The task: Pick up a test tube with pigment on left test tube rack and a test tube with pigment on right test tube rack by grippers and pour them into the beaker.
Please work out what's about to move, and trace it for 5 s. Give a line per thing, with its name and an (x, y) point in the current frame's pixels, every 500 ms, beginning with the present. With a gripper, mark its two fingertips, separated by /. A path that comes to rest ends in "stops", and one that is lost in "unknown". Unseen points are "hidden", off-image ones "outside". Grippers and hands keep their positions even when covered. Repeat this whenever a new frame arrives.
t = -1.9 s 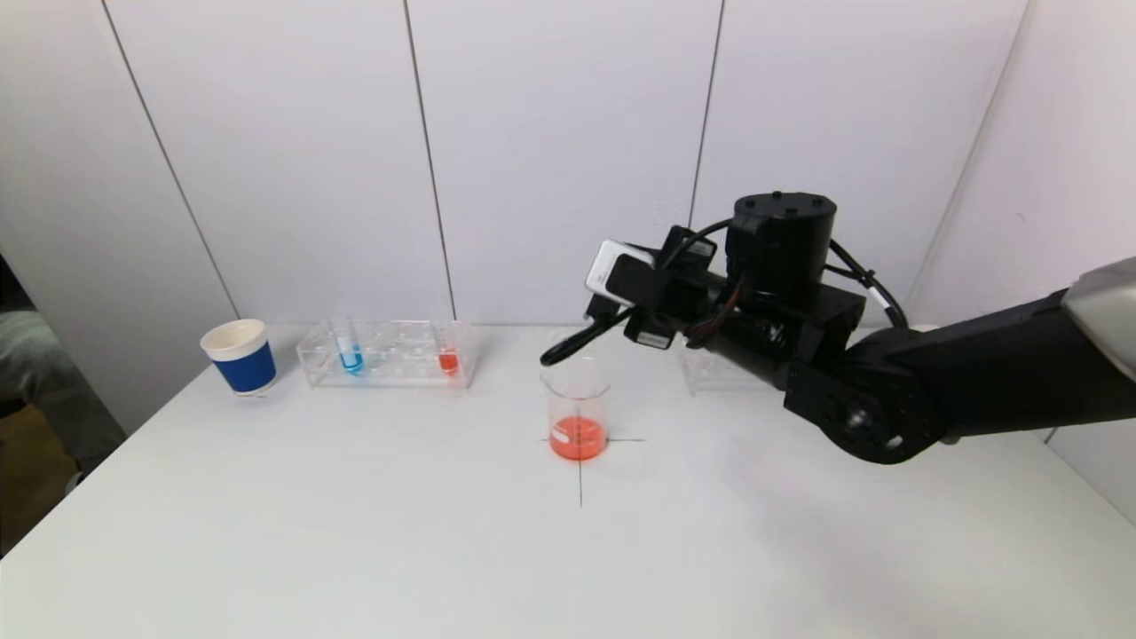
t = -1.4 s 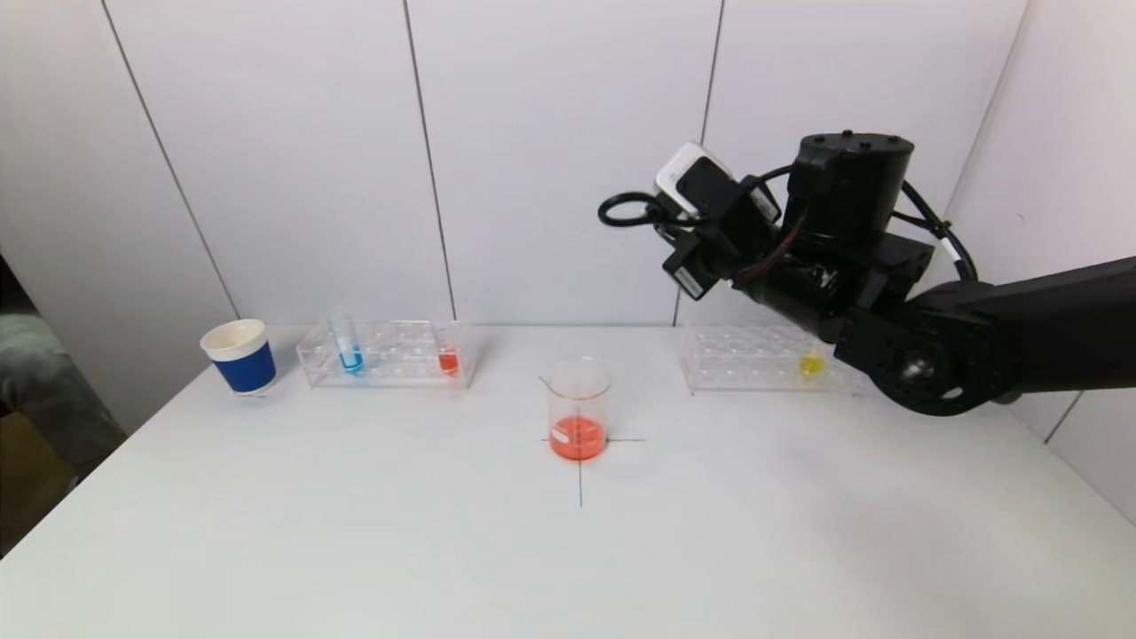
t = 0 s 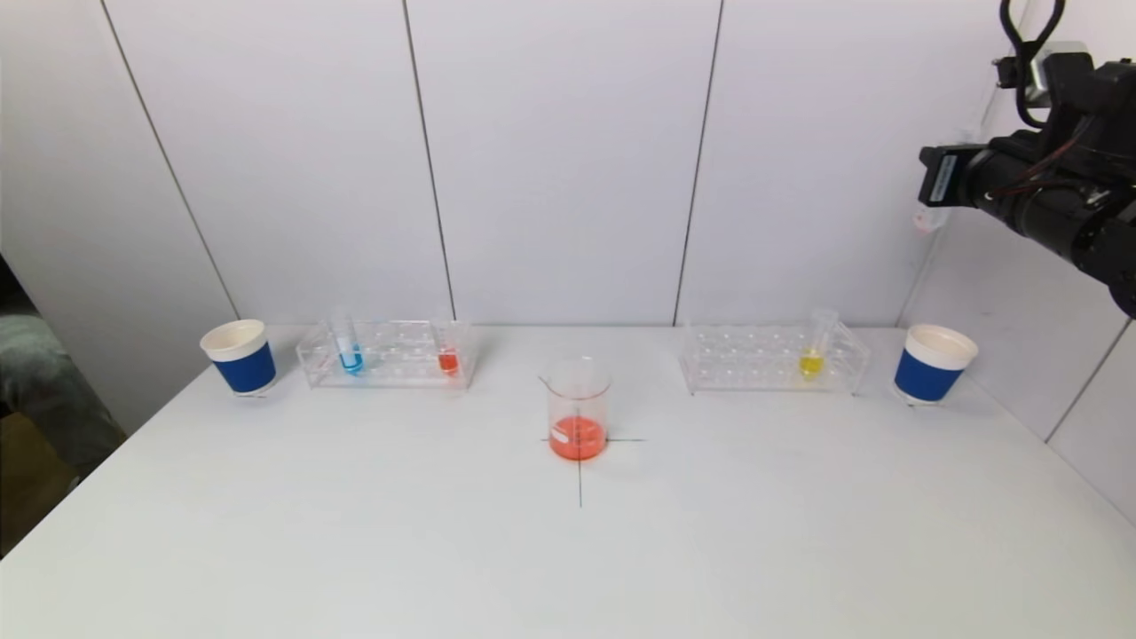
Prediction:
empty clear test tube: (944, 185) (965, 216) (986, 248) (982, 276) (962, 300) (941, 325) (935, 333) (934, 335) (934, 335) (928, 344) (924, 351)
robot's right gripper: (929, 145)/(954, 144) (1015, 173)/(1042, 175) (1006, 208)/(1030, 210) (973, 249)/(996, 252) (957, 272)/(979, 275) (949, 291)/(970, 293) (945, 297)/(966, 299) (945, 298)/(966, 300) (946, 299)/(968, 301) (925, 296)/(991, 303) (917, 293)/(1001, 301)

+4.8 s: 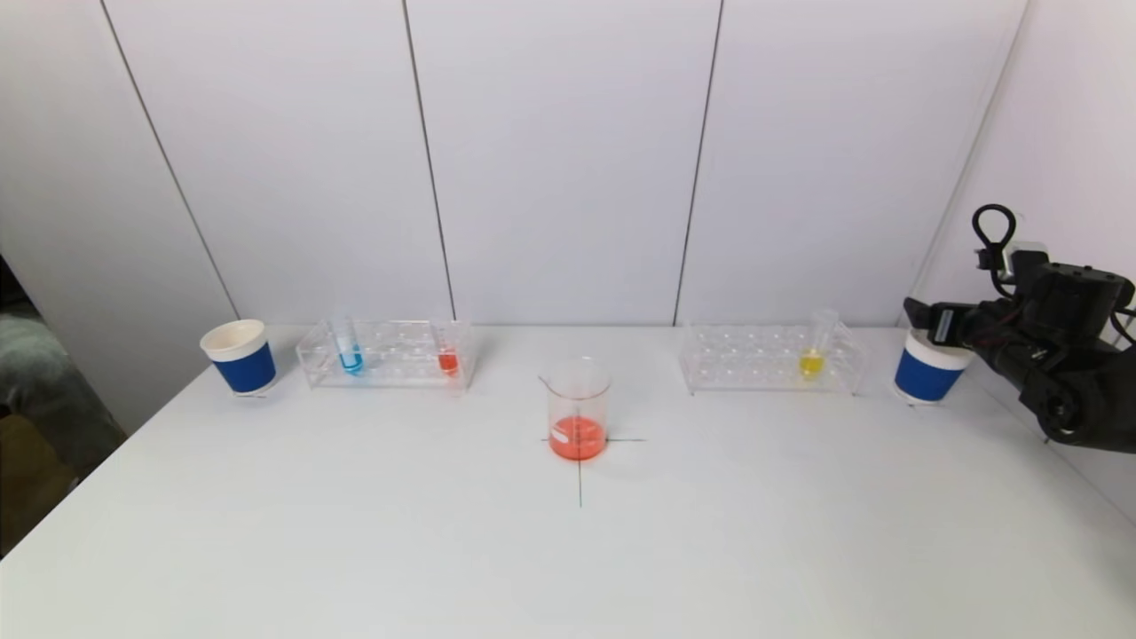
robot's right gripper: (916, 295)/(1000, 304) (919, 278)/(1005, 286) (941, 238)/(1036, 245) (947, 215)/(1049, 222) (977, 268)/(1093, 274) (1133, 373)/outside outside outside outside stops

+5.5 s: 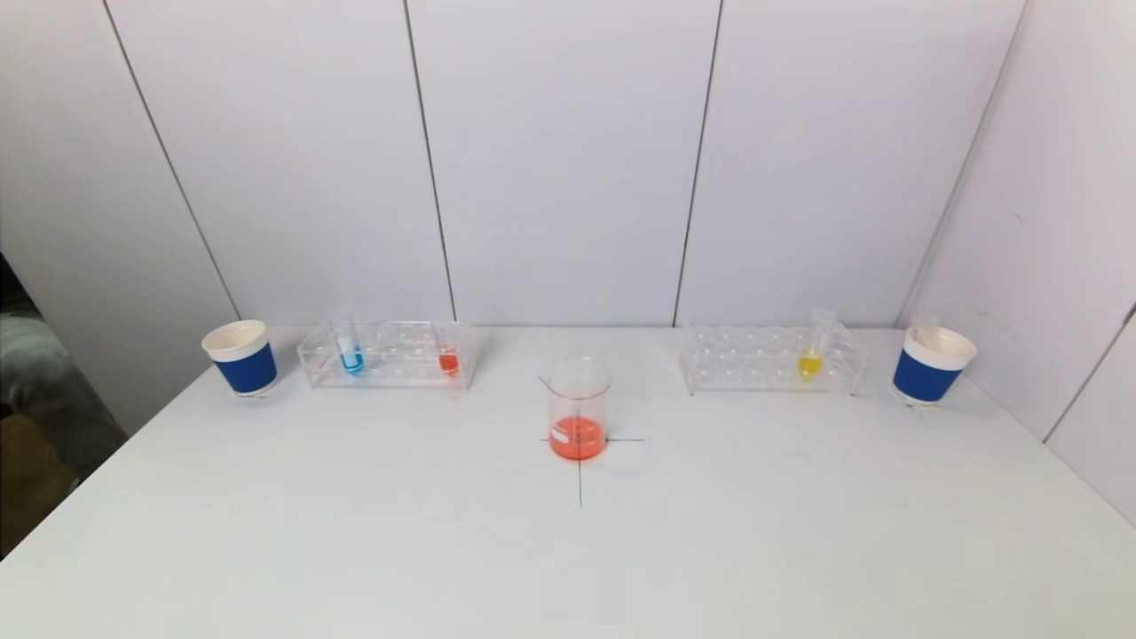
robot's left gripper: outside outside outside outside/(36, 136) (132, 170)/(241, 167) (210, 220)/(293, 221) (229, 258)/(303, 260) (256, 286)/(324, 289) (269, 304)/(334, 307) (278, 311)/(342, 314) (284, 313)/(346, 317)

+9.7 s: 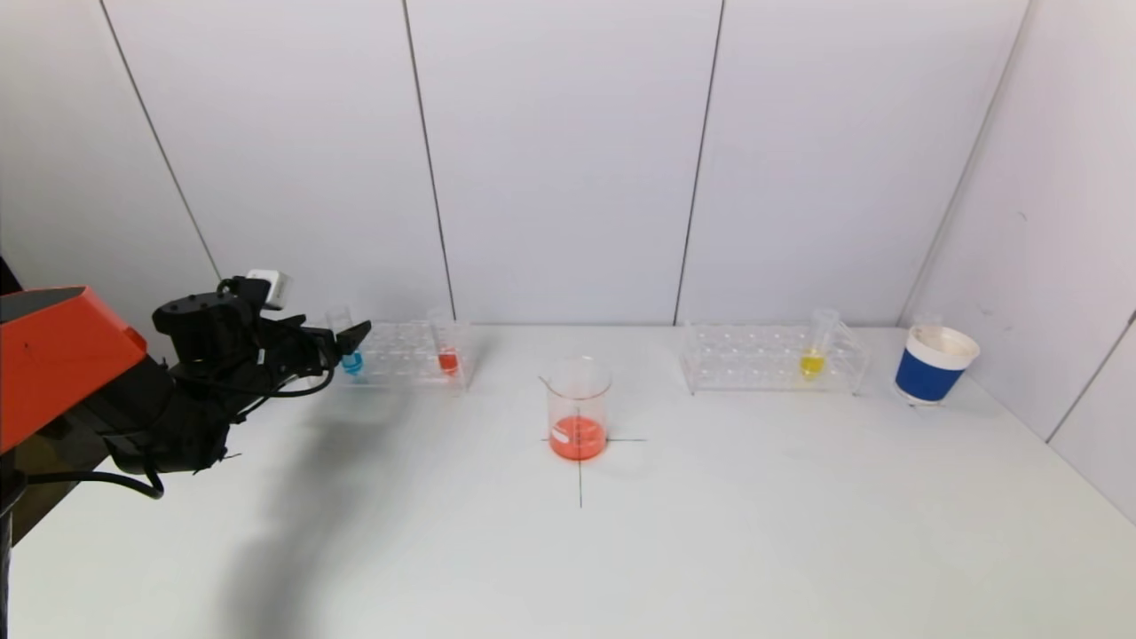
test tube with blue liquid: (346, 343) (346, 343) (346, 343) (346, 343) (345, 343) (344, 343) (344, 343) (339, 325) (332, 304) (322, 277) (328, 238)
robot's left gripper: (300, 313)/(360, 316) (302, 313)/(362, 317) (304, 314)/(364, 318) (308, 314)/(359, 318) (327, 315)/(340, 316) (327, 315)/(340, 316) (326, 315)/(340, 316) (321, 302)/(335, 303) (313, 282)/(327, 283) (302, 251)/(316, 252) (303, 205)/(318, 206)

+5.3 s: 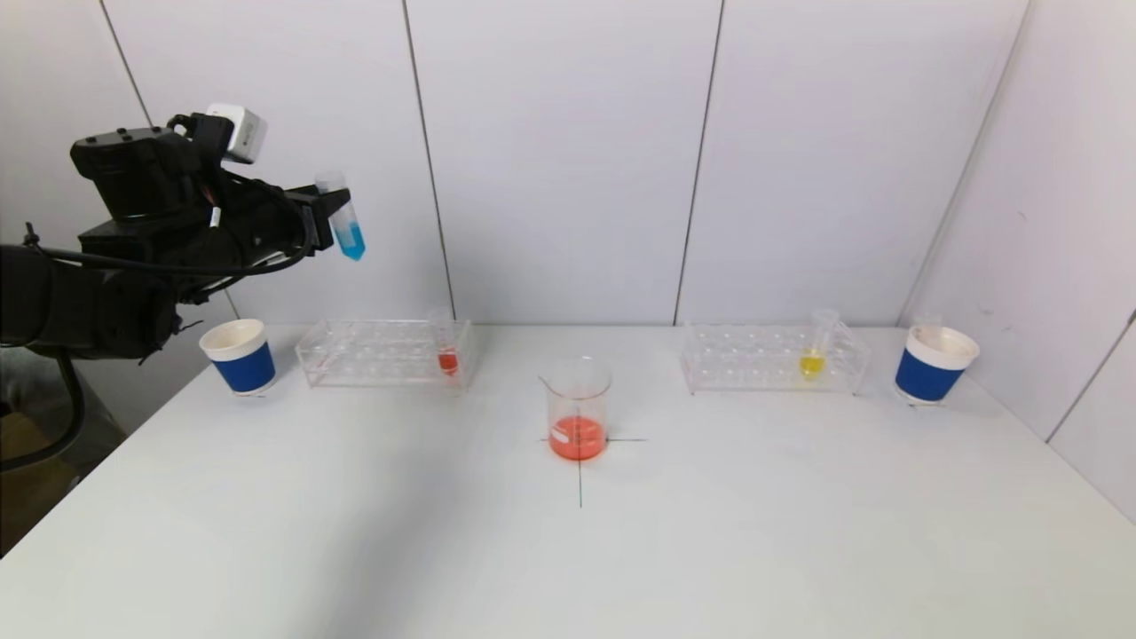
test tube with blue liquid: (341, 215) (389, 219) (436, 223) (482, 228) (492, 240) (504, 258) (521, 282) (534, 297) (547, 309) (552, 309) (557, 308)
robot's left gripper: (320, 180)/(336, 182) (372, 153)/(388, 158) (436, 169)/(452, 178) (474, 192)/(488, 203) (491, 206)/(503, 220) (509, 230)/(518, 247) (525, 260)/(532, 278) (548, 290)/(551, 308) (554, 292)/(556, 310) (562, 290)/(563, 307) (568, 288)/(570, 306)

